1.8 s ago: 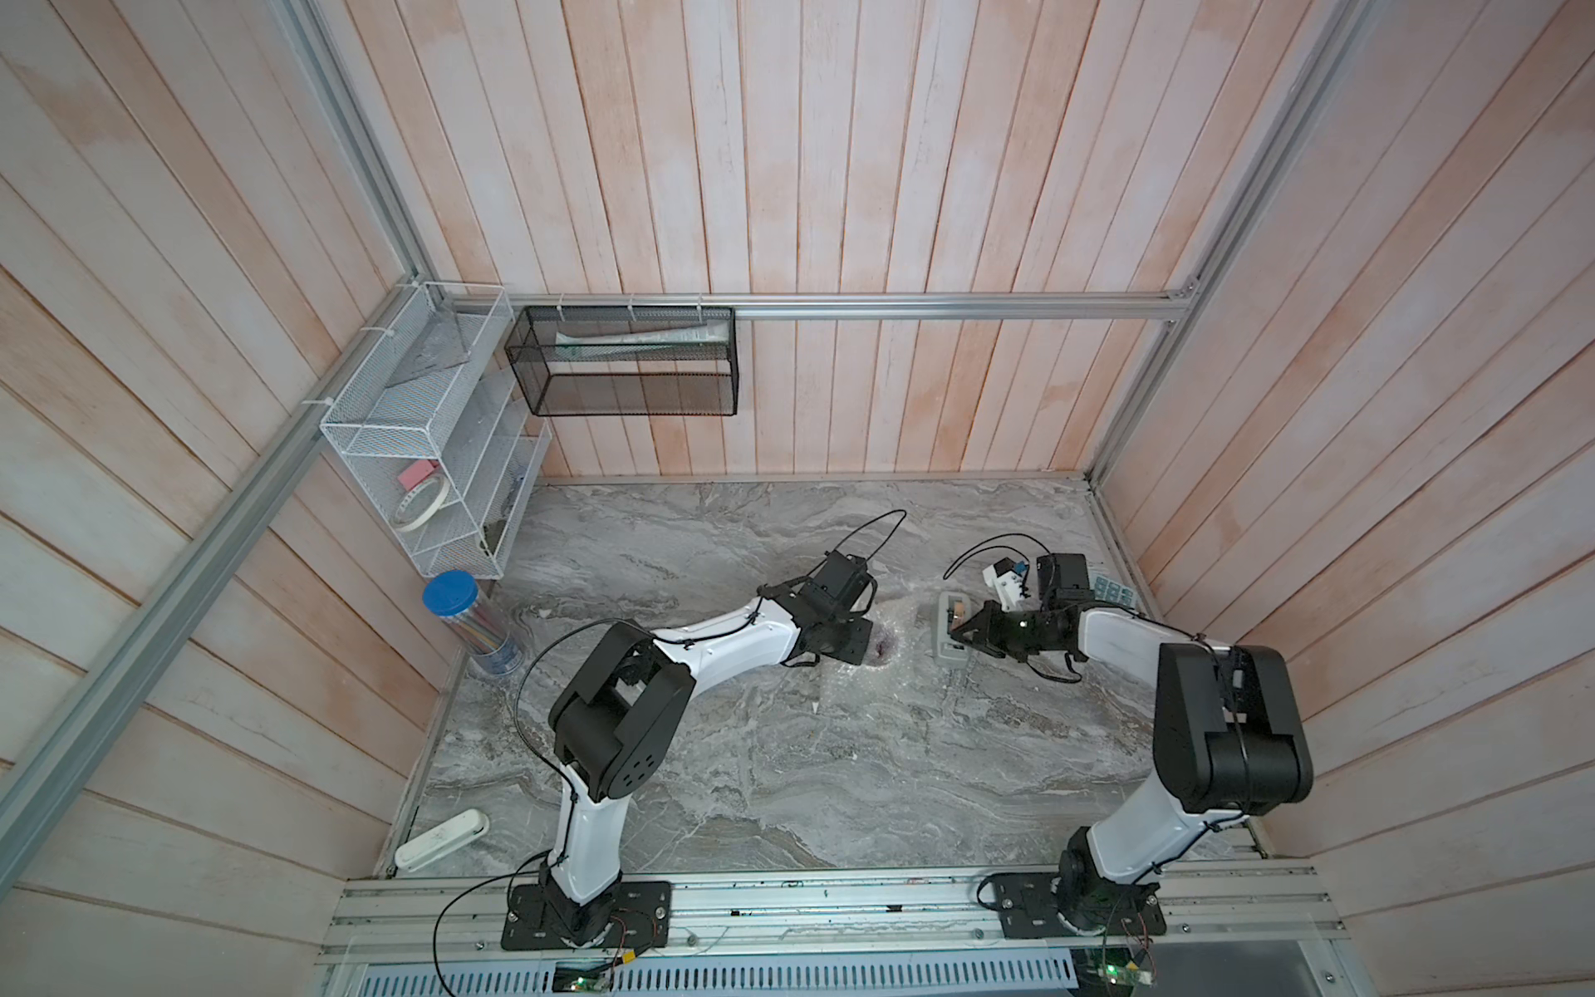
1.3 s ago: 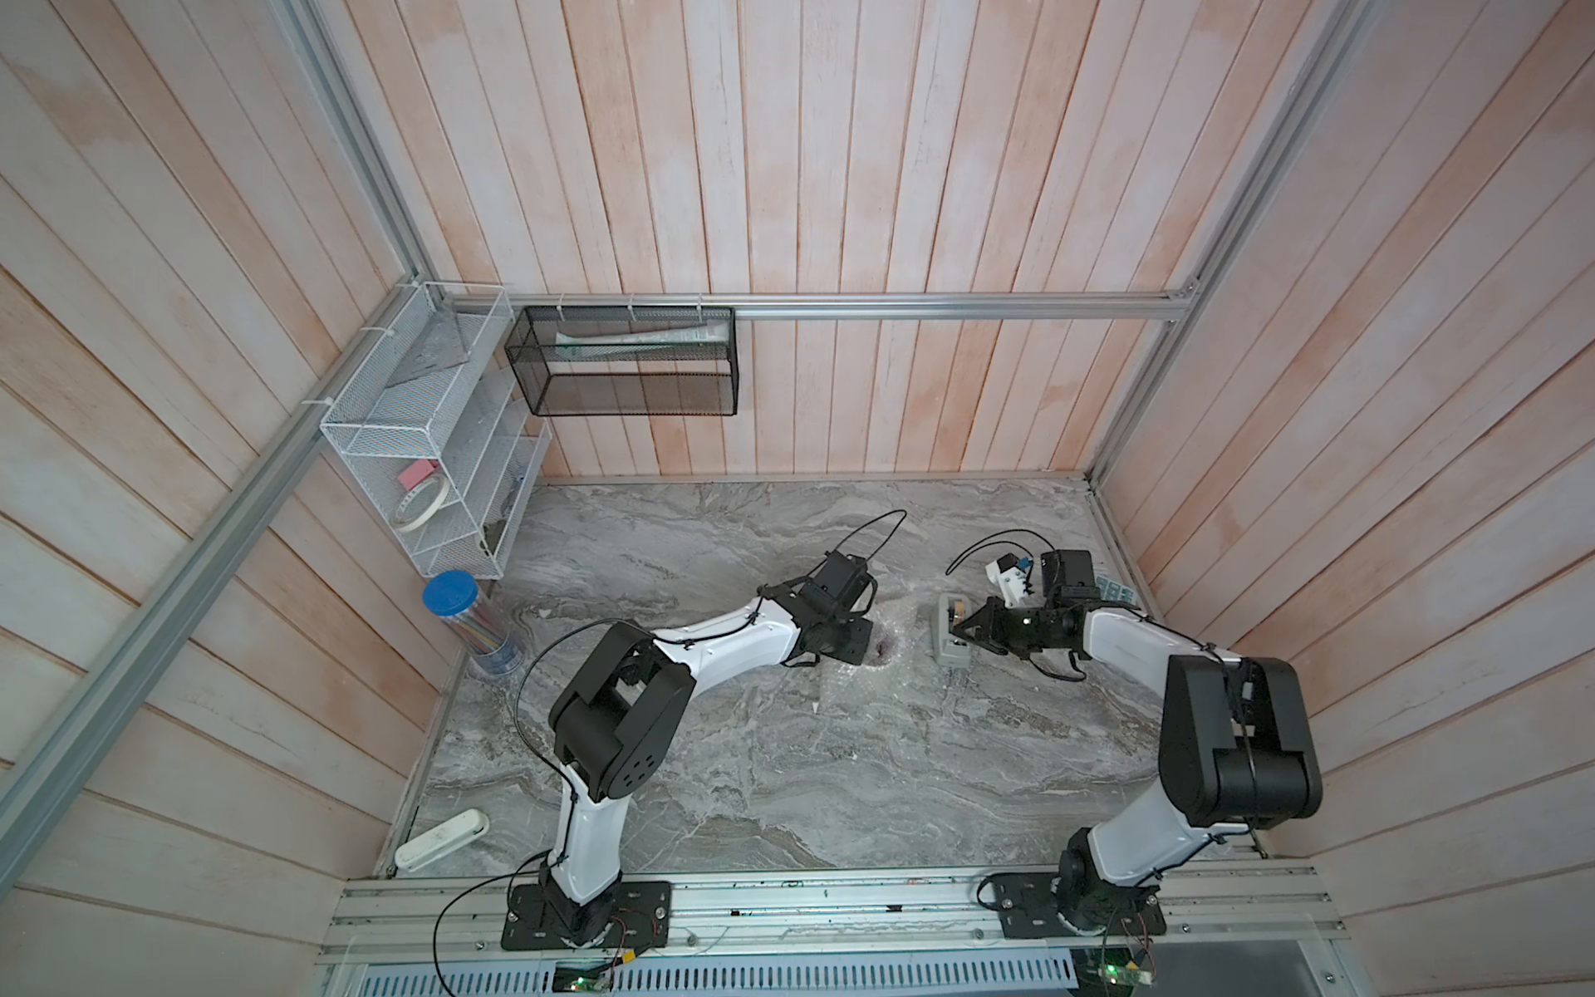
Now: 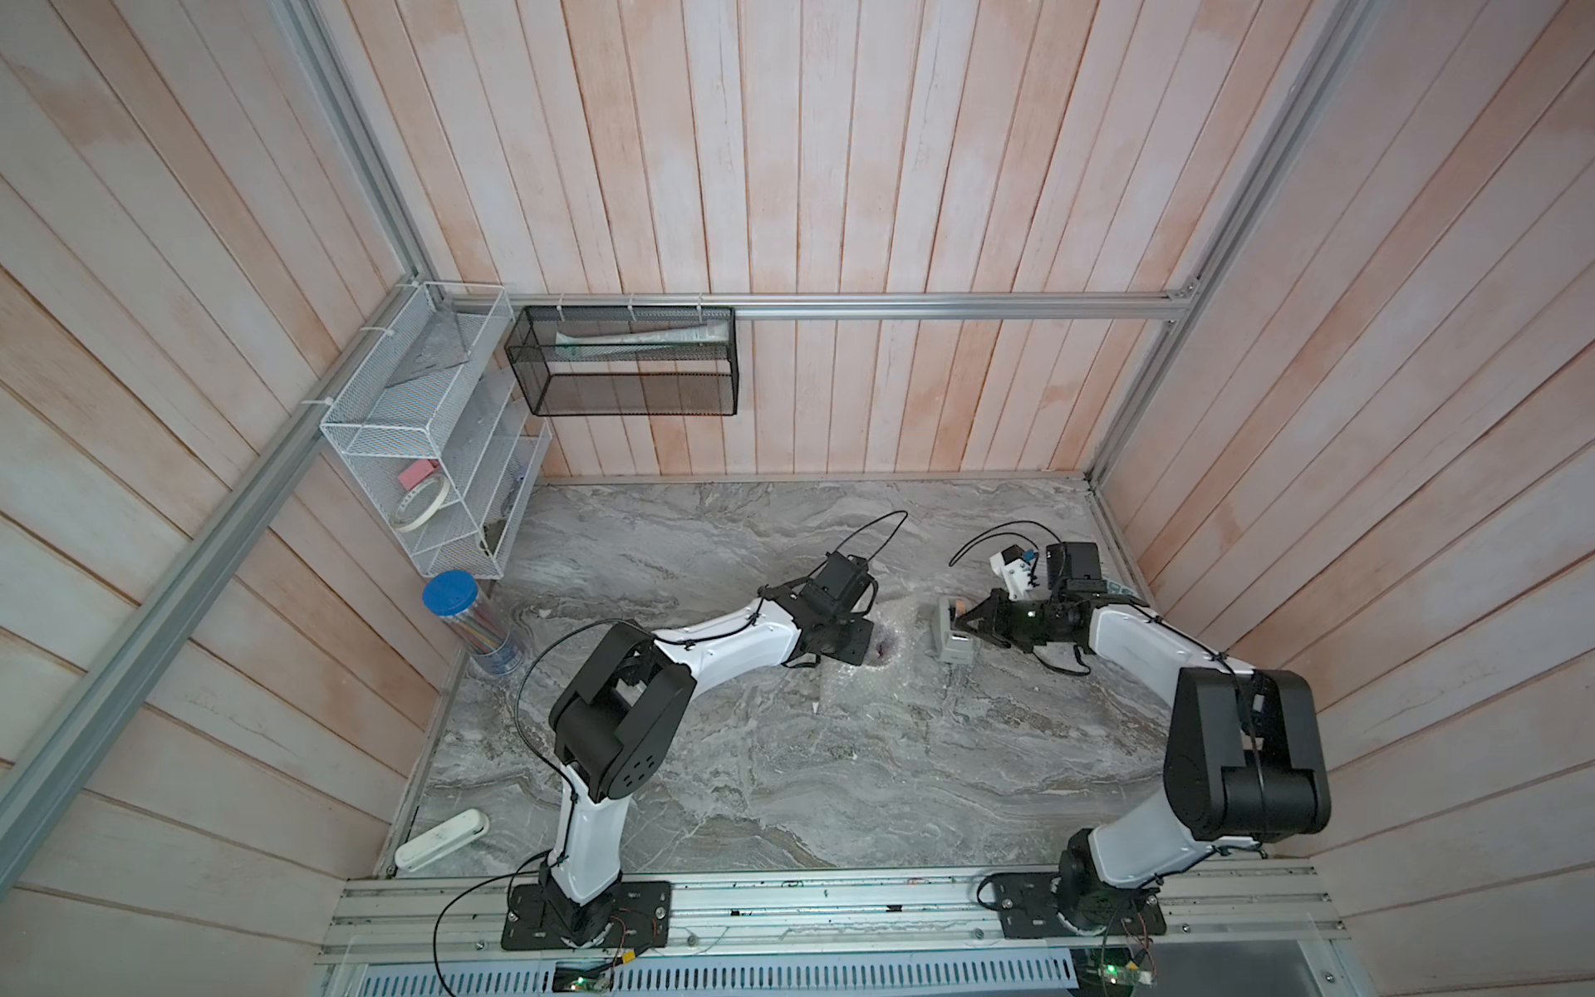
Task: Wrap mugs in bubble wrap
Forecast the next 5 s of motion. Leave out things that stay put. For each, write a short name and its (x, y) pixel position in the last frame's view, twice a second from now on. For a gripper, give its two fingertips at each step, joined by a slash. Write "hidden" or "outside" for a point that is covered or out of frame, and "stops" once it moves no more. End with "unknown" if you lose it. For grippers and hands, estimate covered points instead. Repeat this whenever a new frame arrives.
robot's right gripper: (957, 622)/(957, 622) (958, 620)/(959, 620) (961, 600)/(961, 600) (963, 637)/(963, 637) (959, 689)/(960, 689) (963, 690)/(963, 690) (967, 701)/(967, 701) (983, 700)/(983, 700) (991, 706)/(992, 706) (981, 652)/(982, 652) (903, 647)/(904, 647)

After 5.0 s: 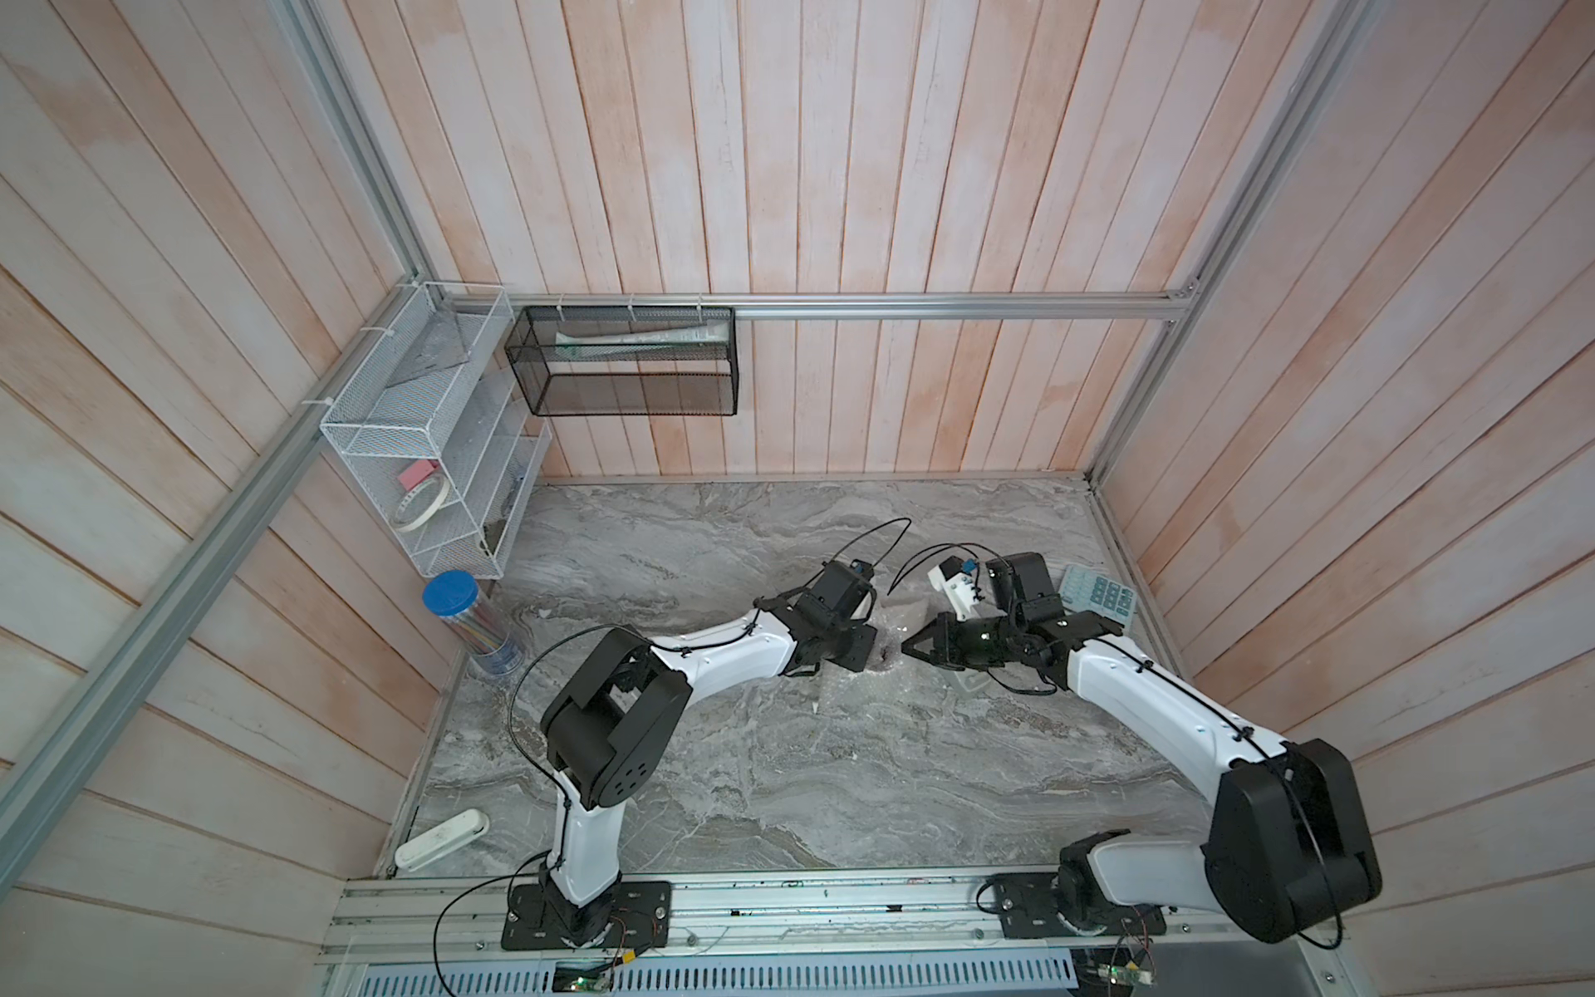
robot's left gripper: (844, 636)/(872, 648) (844, 636)/(872, 648) (840, 635)/(873, 649) (833, 627)/(877, 649) (829, 612)/(882, 637) stops

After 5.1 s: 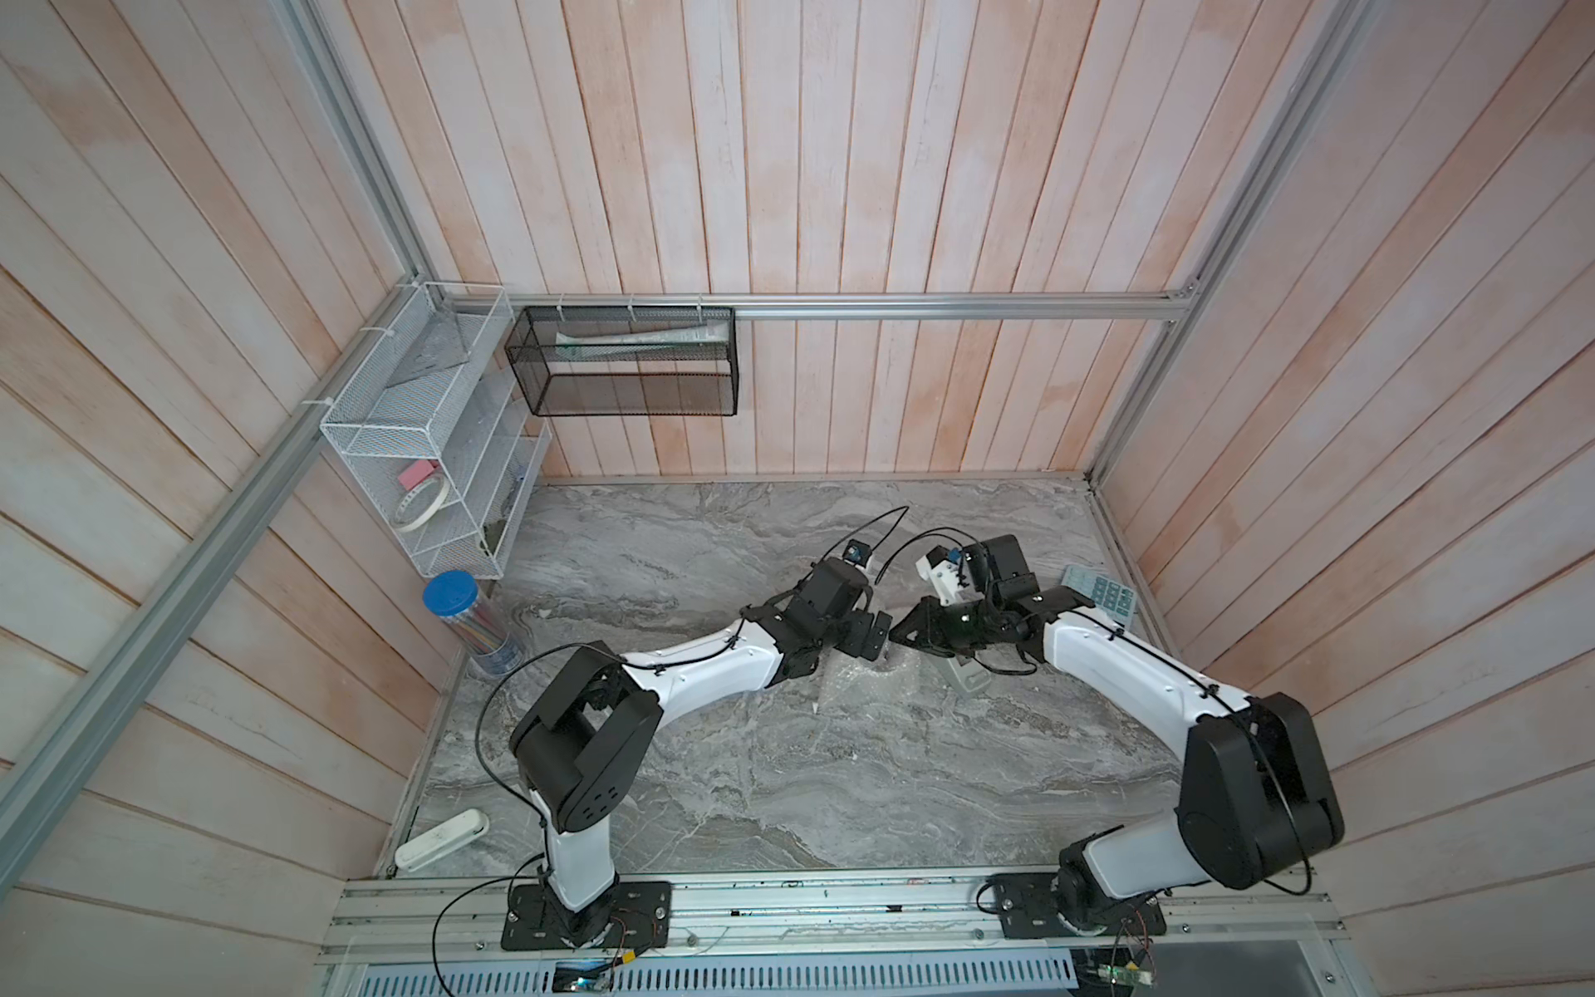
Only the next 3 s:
robot's left gripper: (828, 597)/(883, 622) (760, 580)/(819, 594) (615, 600)/(676, 594) (593, 607)/(652, 598) (596, 609)/(656, 602) (594, 602)/(656, 597) (575, 609)/(638, 601)
robot's right gripper: (891, 635)/(898, 637) (957, 599)/(981, 607) (1003, 601)/(1059, 611) (1027, 599)/(1086, 610) stops

